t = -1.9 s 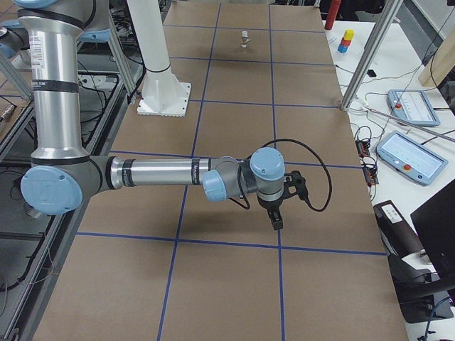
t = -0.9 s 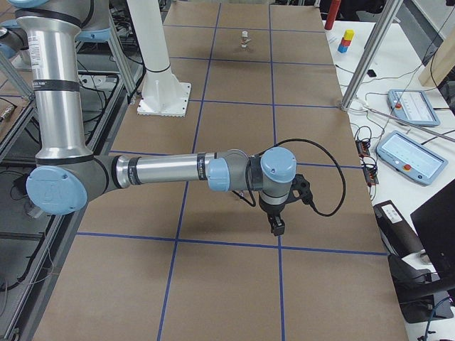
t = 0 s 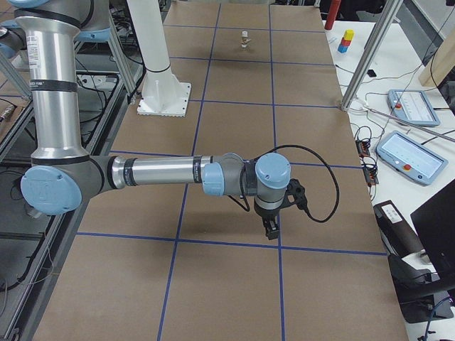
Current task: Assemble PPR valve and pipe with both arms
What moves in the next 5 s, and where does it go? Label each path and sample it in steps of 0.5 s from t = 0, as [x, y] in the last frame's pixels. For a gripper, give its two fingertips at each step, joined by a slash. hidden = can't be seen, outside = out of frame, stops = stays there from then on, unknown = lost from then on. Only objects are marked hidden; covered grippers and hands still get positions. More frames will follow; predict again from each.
white PPR valve: [245, 39] [245, 39] [245, 39] [245, 39] [245, 39] [245, 39] [245, 39] [245, 39] [245, 39] [249, 42] [255, 46]
robot's left gripper: outside outside outside [252, 7]/[252, 11] [248, 21]/[248, 27] [245, 28]/[244, 34] [245, 30]/[243, 36] [245, 32]/[243, 38] [245, 35]/[244, 39] [244, 37]/[244, 39] [255, 41]/[255, 44]

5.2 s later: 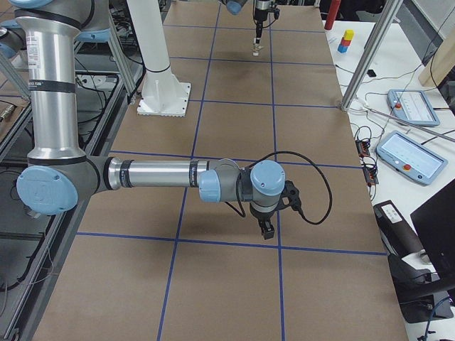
white PPR valve: [257, 48] [257, 70] [257, 91] [257, 94] stops
robot's left gripper: [256, 47]/[256, 49] [257, 71]/[257, 74] [257, 86]/[257, 90] [257, 90]/[258, 94] [258, 90]/[259, 94] [258, 91]/[258, 95] [257, 91]/[258, 95] [257, 91]/[257, 95] [256, 90]/[256, 97] [256, 84]/[256, 92] [256, 64]/[255, 71]
robot's right gripper: [256, 208]/[264, 232] [257, 207]/[266, 231] [257, 206]/[267, 229] [257, 205]/[266, 229] [257, 205]/[266, 228] [257, 205]/[266, 228] [256, 204]/[266, 228] [257, 204]/[266, 227] [257, 204]/[266, 227] [259, 198]/[266, 220] [258, 177]/[261, 197]

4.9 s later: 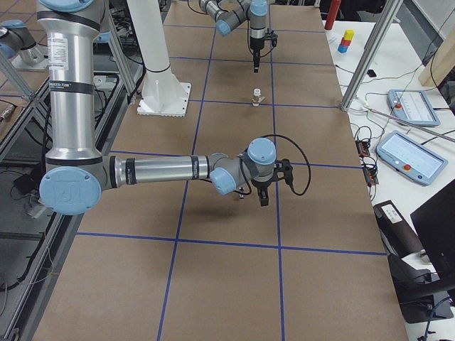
short metal pipe fitting: [241, 195] [241, 195] [241, 195] [241, 195] [241, 195] [241, 195] [241, 195] [241, 195] [245, 178] [253, 139] [262, 100]
robot's left gripper: [255, 69]/[256, 75] [256, 60]/[256, 66] [257, 60]/[256, 66] [256, 61]/[255, 67] [256, 61]/[255, 68] [256, 61]/[255, 68] [256, 61]/[255, 67] [256, 60]/[256, 67] [256, 60]/[256, 66] [256, 55]/[255, 61] [256, 45]/[254, 51]
robot's right gripper: [259, 182]/[263, 203] [250, 169]/[251, 187] [244, 173]/[244, 190] [242, 176]/[242, 191] [240, 180]/[241, 194] [242, 183]/[242, 195] [242, 184]/[242, 195] [242, 186]/[242, 194] [244, 181]/[244, 186] [265, 134]/[264, 139] [266, 90]/[265, 94]

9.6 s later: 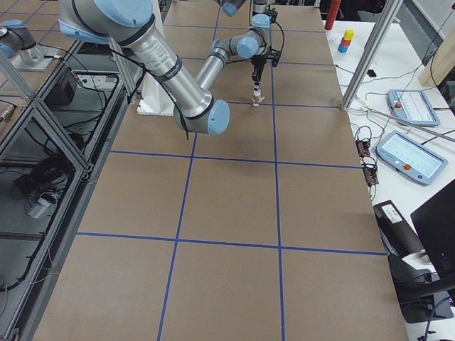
robot's left gripper: [257, 41]/[254, 47] [257, 41]/[254, 47] [257, 41]/[254, 47] [257, 41]/[254, 47] [257, 41]/[254, 47] [257, 41]/[254, 47] [257, 41]/[254, 47] [257, 41]/[255, 47] [260, 36]/[258, 43] [265, 19]/[262, 26] [265, 8]/[260, 14]
robot's right gripper: [258, 82]/[257, 85] [258, 83]/[256, 86] [258, 83]/[256, 86] [258, 85]/[257, 88] [258, 85]/[256, 88] [258, 86]/[256, 89] [259, 81]/[255, 90] [262, 77]/[258, 89] [265, 96]/[263, 109] [269, 139]/[269, 155] [271, 182]/[272, 203]

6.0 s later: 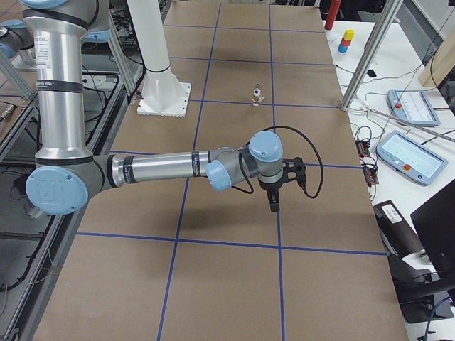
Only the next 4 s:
robot's left gripper: outside/[259, 3] outside/[260, 1] outside outside outside outside outside stops
robot's right gripper: [272, 184]/[275, 207] [269, 185]/[273, 207] [263, 184]/[267, 206] [261, 178]/[265, 201] stops

